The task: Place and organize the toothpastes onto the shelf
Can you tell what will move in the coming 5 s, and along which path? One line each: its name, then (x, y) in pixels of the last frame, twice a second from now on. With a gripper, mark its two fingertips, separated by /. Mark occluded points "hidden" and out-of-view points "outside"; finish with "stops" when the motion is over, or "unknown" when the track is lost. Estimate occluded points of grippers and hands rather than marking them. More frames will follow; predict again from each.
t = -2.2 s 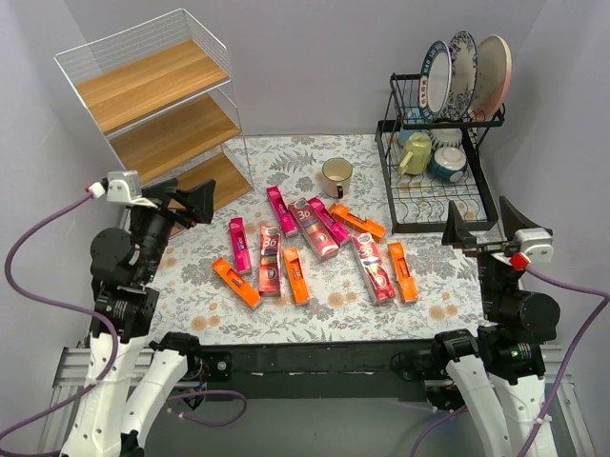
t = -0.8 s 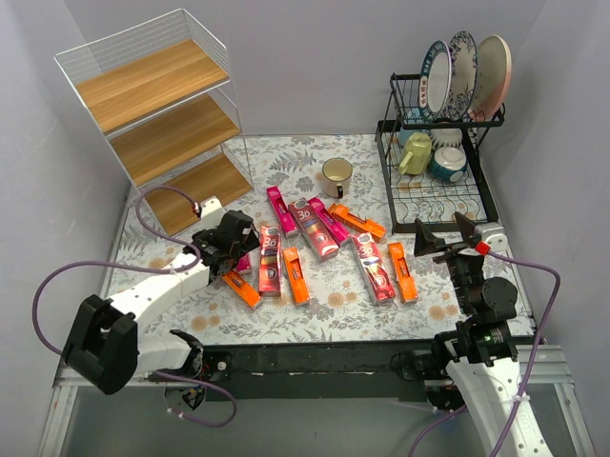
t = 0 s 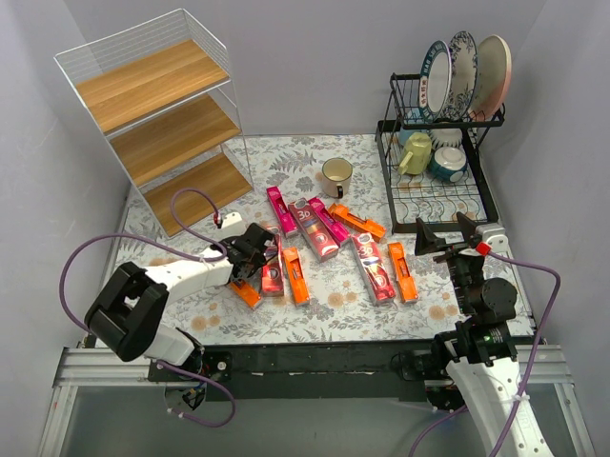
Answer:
pink toothpaste box: hidden hidden hidden hidden hidden hidden (233, 193) (234, 196) (234, 181) (232, 174) (231, 173)
robot's left gripper: (237, 265)/(253, 258) (235, 268)/(252, 260) (235, 267)/(246, 262) (229, 239)/(239, 234) (221, 214)/(230, 209) (225, 199)/(236, 194) (224, 204)/(241, 195) (229, 205)/(239, 200) (232, 191)/(242, 187) (233, 192)/(248, 185) (228, 195)/(252, 184)

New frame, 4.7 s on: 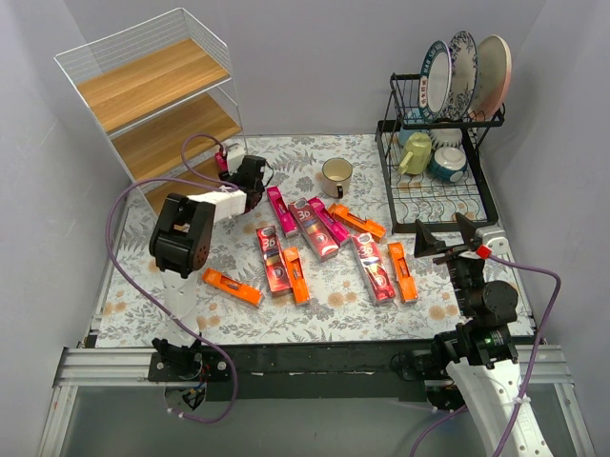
pink toothpaste box: (281, 210) (281, 210) hidden hidden hidden (281, 210) (281, 210) (278, 202) (272, 196) hidden hidden
robot's left gripper: (233, 192)/(249, 185) (231, 196)/(258, 182) (269, 223)/(296, 213) (277, 230)/(293, 224) (282, 228)/(295, 224) (280, 235)/(293, 231) (277, 232)/(290, 228) (278, 227)/(292, 224) (275, 226)/(286, 224) (236, 214)/(247, 210) (217, 214)/(228, 210)

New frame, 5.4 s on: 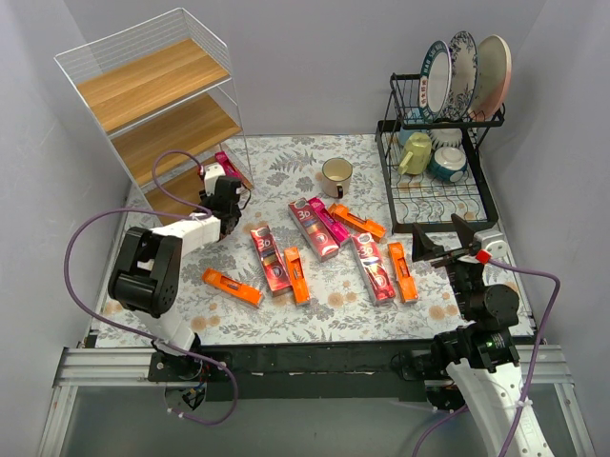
pink toothpaste box: (214, 199) (214, 201) (214, 205) (213, 202) (212, 189) (210, 186) (210, 186) hidden (210, 186) stops
robot's left gripper: (216, 212)/(226, 209) (207, 212)/(224, 205) (206, 219)/(226, 210) (213, 217)/(224, 212) (215, 209)/(225, 204) (215, 206)/(225, 201) (210, 210)/(229, 200) (210, 214)/(238, 197) (201, 220)/(232, 206) stops
robot's right gripper: (414, 222)/(451, 213) (414, 222)/(450, 213) (413, 222)/(450, 213) (413, 222)/(450, 214) (413, 222)/(450, 214) (412, 222)/(449, 213) (413, 222)/(449, 214) (400, 220)/(434, 209) (368, 209)/(396, 202) (332, 224)/(354, 213) (322, 246)/(342, 232)

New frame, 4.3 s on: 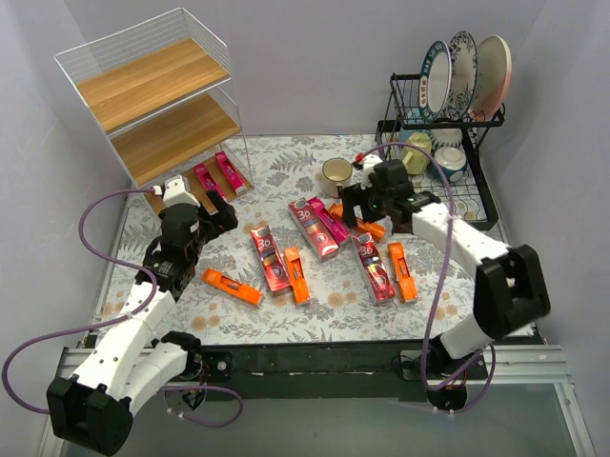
orange toothpaste box: (295, 276) (290, 277) (285, 277) stops
red 3D toothpaste box: (271, 260) (266, 261) (260, 263) (255, 265) stops
red 3D toothpaste box: (313, 229) (305, 231) (298, 232) stops
robot's left gripper: (200, 219)/(232, 207) (201, 219)/(233, 208) (202, 220)/(234, 209) (212, 221)/(244, 211) (276, 222)/(308, 220) (306, 235)/(331, 237) (311, 241)/(330, 242) (311, 243)/(322, 244) (298, 228)/(310, 228) (226, 236)/(237, 232) (197, 233)/(208, 228)
robot's right gripper: (343, 218)/(368, 208) (329, 239)/(349, 226) (308, 258)/(329, 244) (313, 231)/(338, 224) (373, 208)/(406, 209) (412, 213)/(449, 218) (414, 214)/(451, 219) (413, 215)/(450, 219) (412, 215)/(448, 218) (409, 215)/(445, 217) (406, 216)/(442, 216)

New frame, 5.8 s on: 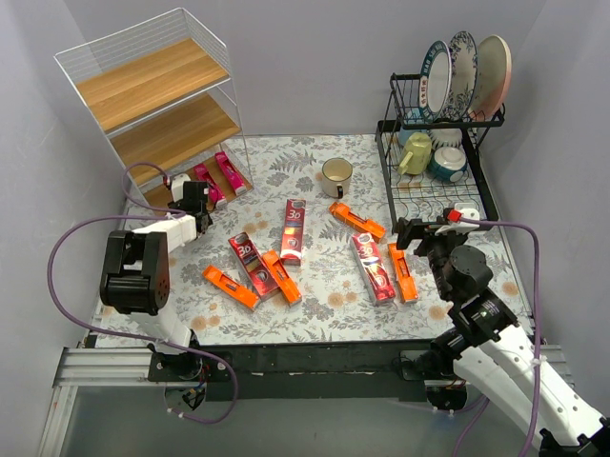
orange toothpaste box: (232, 288) (232, 288) (232, 288) (232, 288) (232, 288) (232, 288) (232, 288) (232, 288) (254, 261) (268, 243) (268, 243)
orange toothpaste box: (282, 277) (282, 277) (282, 277) (282, 277) (282, 277) (282, 277) (282, 277) (282, 277) (297, 270) (310, 265) (311, 265)
red 3D toothpaste box: (254, 266) (254, 266) (254, 266) (254, 266) (254, 266) (254, 266) (254, 266) (254, 266) (272, 253) (288, 243) (289, 243)
red 3D toothpaste box: (294, 231) (294, 231) (294, 231) (294, 231) (294, 231) (294, 231) (294, 231) (294, 231) (303, 225) (311, 220) (312, 219)
robot's left gripper: (187, 226)/(197, 221) (184, 232)/(201, 223) (188, 231)/(198, 225) (185, 225)/(195, 221) (186, 224)/(199, 217) (184, 233)/(208, 215) (198, 273)/(220, 250) (212, 288)/(226, 273) (243, 251)/(253, 246) (256, 232)/(272, 229) (243, 254)/(272, 248)

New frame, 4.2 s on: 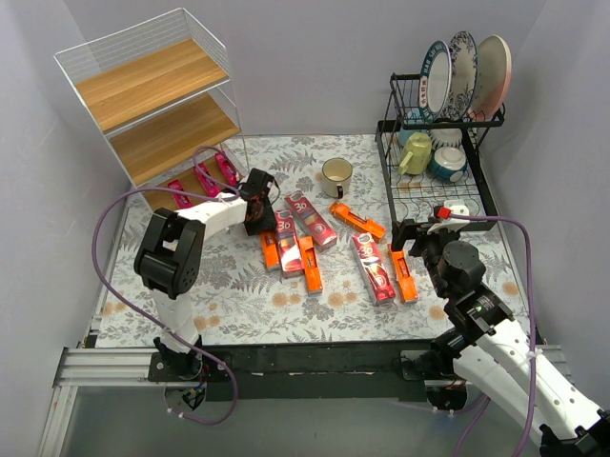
orange toothpaste box: (268, 243) (268, 243) (268, 243) hidden (264, 237) hidden (193, 152) hidden hidden (142, 154) (141, 161)
robot's left gripper: (260, 233)/(271, 229) (241, 242)/(268, 239) (247, 262)/(275, 254) (255, 270)/(275, 265) (261, 264)/(272, 261) (263, 234)/(275, 231) (218, 186)/(231, 182) (168, 168)/(180, 162) (147, 159)/(160, 154) (140, 169)/(153, 163) (131, 175)/(152, 165)
robot's right gripper: (394, 220)/(428, 217) (394, 220)/(428, 217) (393, 220)/(428, 217) (393, 221)/(427, 218) (392, 222)/(426, 219) (392, 222)/(426, 219) (392, 222)/(426, 218) (391, 223)/(425, 219) (385, 226)/(418, 219) stops

